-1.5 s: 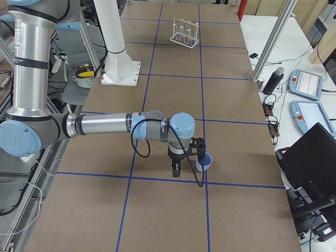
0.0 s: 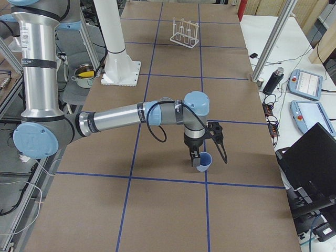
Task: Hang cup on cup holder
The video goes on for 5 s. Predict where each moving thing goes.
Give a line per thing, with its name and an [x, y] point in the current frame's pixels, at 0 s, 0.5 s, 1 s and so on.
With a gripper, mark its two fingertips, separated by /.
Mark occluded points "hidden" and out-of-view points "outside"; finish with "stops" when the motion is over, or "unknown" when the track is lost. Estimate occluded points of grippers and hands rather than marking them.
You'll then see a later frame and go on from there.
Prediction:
light blue cup: [204, 162] [203, 162] [202, 163] [202, 163] [202, 163] [202, 163] [202, 162] [202, 159] [202, 155] [202, 153] hidden
robot's right gripper: [190, 148]/[193, 165] [199, 146]/[206, 163] [201, 148]/[208, 165] [203, 149]/[209, 165] [202, 153]/[207, 170] [201, 157]/[205, 173] [200, 159]/[204, 176] [198, 161]/[202, 177] [200, 164]/[201, 170] [206, 144]/[206, 145] [208, 98]/[209, 99]

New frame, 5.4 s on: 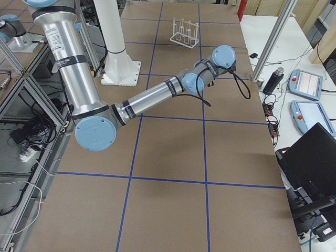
light blue cup: [200, 69] [195, 56] [194, 54] [194, 54] [194, 54] hidden hidden [186, 30] [182, 25] [177, 19] [174, 18]
robot's left gripper: outside/[193, 1] [195, 6]/[196, 6] [196, 8]/[197, 7] [196, 9]/[196, 9] [196, 10]/[196, 9] [197, 10]/[197, 9] [198, 14]/[199, 12] [195, 22]/[196, 18] [188, 24]/[189, 15] [184, 20]/[187, 6] [183, 19]/[188, 5]
robot's right gripper: [202, 76]/[203, 77] [197, 63]/[197, 63] [189, 56]/[189, 57] [194, 60]/[194, 60] [203, 70]/[204, 70] [208, 68]/[208, 69] [195, 54]/[195, 55] [187, 40]/[187, 41] [181, 29]/[181, 30] [177, 27]/[177, 28] [174, 25]/[174, 26]

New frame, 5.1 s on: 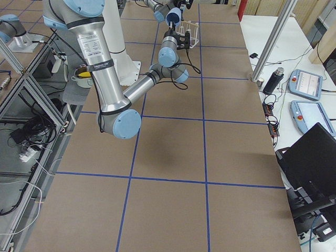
light blue cup: [174, 17] [173, 17] [173, 16] [172, 16] [172, 17] [172, 17] [172, 17] [173, 17] [173, 17] [175, 18] [183, 19]
robot's left gripper: [182, 20]/[187, 6] [176, 21]/[181, 7] [173, 19]/[178, 5] [173, 20]/[178, 5] [173, 20]/[178, 8] [173, 20]/[177, 8] [173, 20]/[177, 8] [172, 19]/[177, 8] [173, 18]/[176, 8] [173, 18]/[177, 8] [183, 18]/[186, 9]
robot's right gripper: [173, 25]/[174, 25] [174, 24]/[174, 25] [173, 25]/[173, 26] [172, 25]/[172, 26] [171, 26]/[171, 26] [171, 26]/[171, 26] [172, 25]/[172, 26] [172, 26]/[172, 27] [172, 24]/[172, 29] [173, 26]/[174, 41] [194, 43]/[196, 59]

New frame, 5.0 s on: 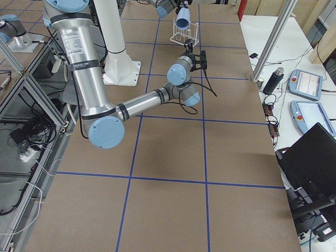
light blue cup: [183, 19] [188, 14] [193, 9] [195, 9] [193, 14] [192, 18] [191, 21] [190, 25] [189, 31] [189, 36] [188, 37]
robot's left gripper: [183, 18]/[186, 9] [195, 9]/[197, 4] [197, 1]/outside outside/[194, 1] [194, 6]/[193, 9] [194, 10]/[194, 14] [192, 14]/[192, 19] [193, 18]/[193, 22] [193, 21]/[193, 25] [192, 21]/[191, 27] [195, 10]/[193, 16]
robot's right gripper: [193, 43]/[195, 59] [216, 73]/[220, 90] [224, 109]/[233, 125] [216, 132]/[225, 149] [205, 138]/[212, 155] [202, 139]/[208, 156] [201, 139]/[208, 156] [201, 139]/[208, 156] [201, 139]/[207, 156] [200, 137]/[207, 154] [198, 142]/[204, 159]

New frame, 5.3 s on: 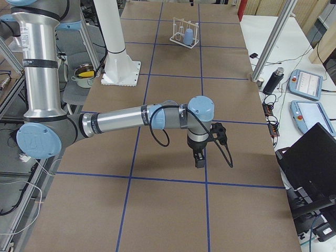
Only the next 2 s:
robot's left gripper: [194, 0]/[192, 6] outside/[187, 0] outside/[185, 2] stops
robot's right gripper: [193, 147]/[198, 165] [184, 155]/[187, 173] [181, 157]/[183, 175] [182, 155]/[183, 173] [182, 154]/[183, 173]

